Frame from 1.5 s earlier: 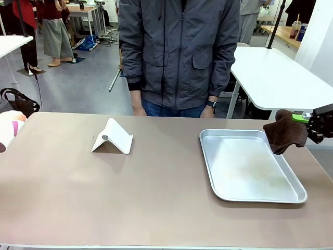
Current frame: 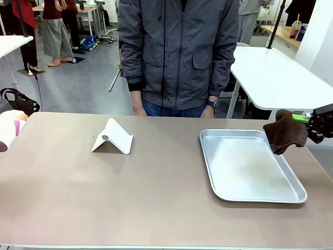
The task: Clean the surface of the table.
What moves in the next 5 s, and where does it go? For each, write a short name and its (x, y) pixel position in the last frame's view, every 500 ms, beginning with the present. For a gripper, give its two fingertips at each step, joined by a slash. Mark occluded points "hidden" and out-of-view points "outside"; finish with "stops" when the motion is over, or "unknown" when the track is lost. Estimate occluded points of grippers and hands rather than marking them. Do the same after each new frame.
pink lint roller with black handle: (2, 129) (6, 127) (70, 111) (108, 126) (121, 136) (123, 133) (121, 128) (117, 127) (115, 128) stops
brown cloth: (285, 132) (281, 131) (224, 125) (189, 141) (177, 152) (179, 152) (177, 153) (175, 155) stops
robot's left gripper: outside outside (50, 92)/(50, 99) (99, 115)/(96, 119) (110, 127)/(107, 131) (113, 123)/(109, 127) (114, 114)/(110, 117) (109, 113)/(104, 117) (107, 114)/(103, 117) (108, 118)/(104, 120) (109, 116)/(103, 120)
robot's right gripper: (290, 121)/(292, 118) (286, 120)/(287, 117) (227, 110)/(228, 108) (182, 131)/(181, 129) (178, 144)/(176, 143) (181, 142)/(180, 140) (176, 146)/(174, 145) (176, 150)/(175, 149) stops

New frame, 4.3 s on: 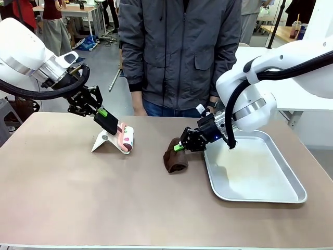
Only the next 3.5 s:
robot's left gripper: (107, 117)/(103, 119) (109, 117)/(104, 120) (111, 114)/(97, 122) (110, 112)/(93, 122) (103, 109)/(85, 121) (77, 112)/(67, 132) (30, 108)/(34, 135) (24, 102)/(30, 130)
robot's right gripper: (176, 151)/(175, 150) (176, 152)/(174, 150) (182, 155)/(172, 145) (183, 155)/(172, 145) (192, 144)/(176, 137) (210, 132)/(197, 115) (246, 144)/(247, 120) (259, 143)/(264, 118)

